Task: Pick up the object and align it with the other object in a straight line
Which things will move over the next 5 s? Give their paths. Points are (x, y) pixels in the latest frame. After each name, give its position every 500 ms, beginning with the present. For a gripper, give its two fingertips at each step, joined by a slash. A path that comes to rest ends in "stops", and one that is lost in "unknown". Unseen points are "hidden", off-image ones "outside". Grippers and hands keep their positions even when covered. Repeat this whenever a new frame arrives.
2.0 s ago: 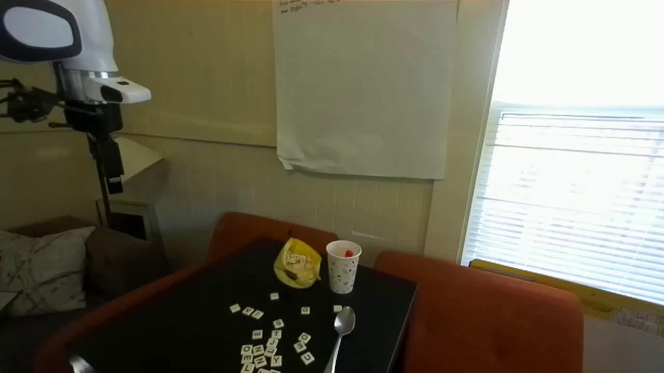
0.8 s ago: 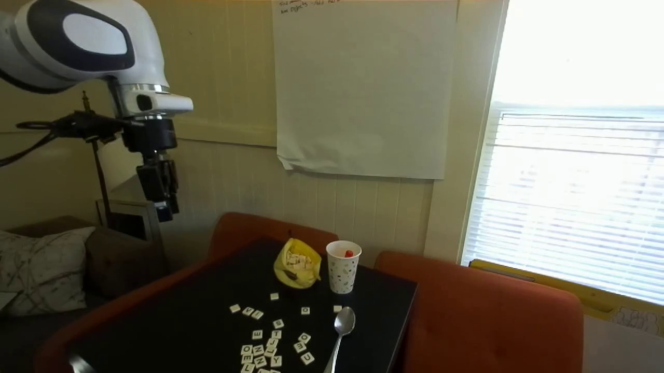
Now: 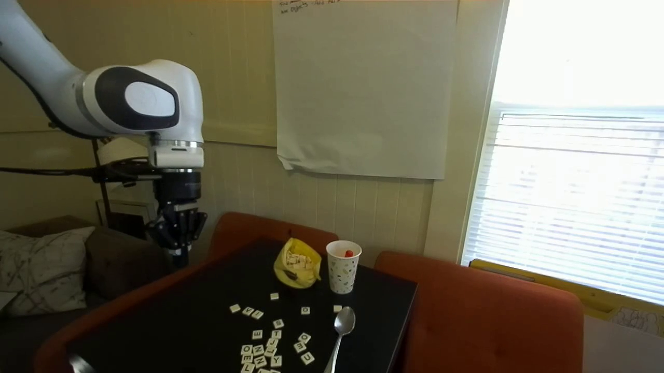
gripper: (182, 265)/(184, 265) (184, 274)/(186, 273) (208, 280)/(209, 279) (220, 308)/(221, 307) (214, 326)/(215, 325) (227, 331)/(227, 330) (231, 341)/(232, 339) (236, 341)/(236, 340) (242, 348)/(242, 346) (242, 349)/(243, 348) (237, 346)/(238, 345)

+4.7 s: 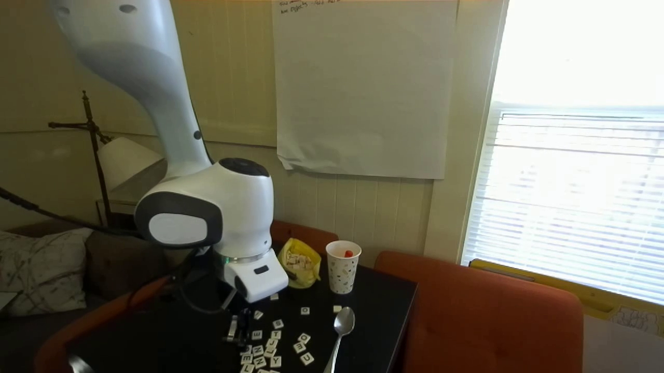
letter tile O: (245, 349) (234, 340) (244, 335) (255, 329) (267, 323) stops
gripper: (242, 349)/(242, 348) (230, 341)/(231, 340) (232, 334)/(232, 333) (252, 327)/(252, 326) (263, 324)/(263, 323) (265, 318)/(264, 318) (265, 319)/(260, 312) (250, 296)/(239, 274) (232, 290)/(231, 260) (243, 285)/(244, 265) (257, 298)/(256, 295)

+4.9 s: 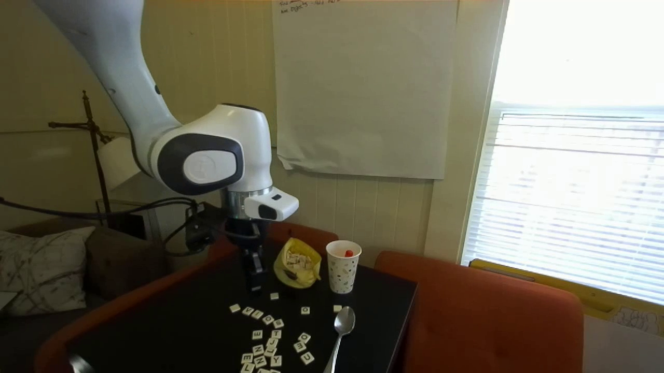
gripper: (256, 297)/(254, 292) (261, 301)/(261, 301) (263, 301)/(263, 301) (269, 307)/(269, 307) (272, 313)/(272, 313) (270, 315)/(270, 315) (268, 317)/(267, 317) stops

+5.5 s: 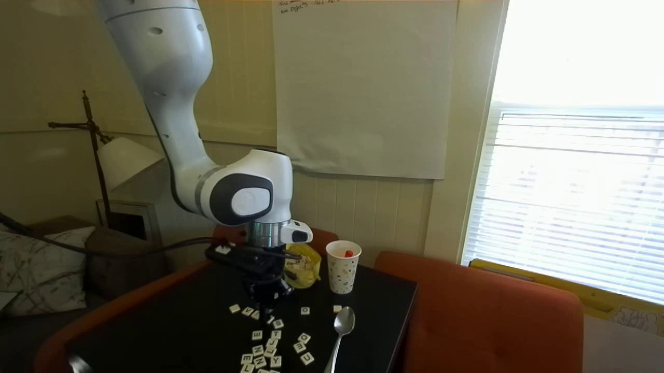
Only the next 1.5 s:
gripper: (266, 320)/(265, 320) (266, 320)/(265, 320) (260, 302)/(259, 301) (262, 290)/(256, 284)

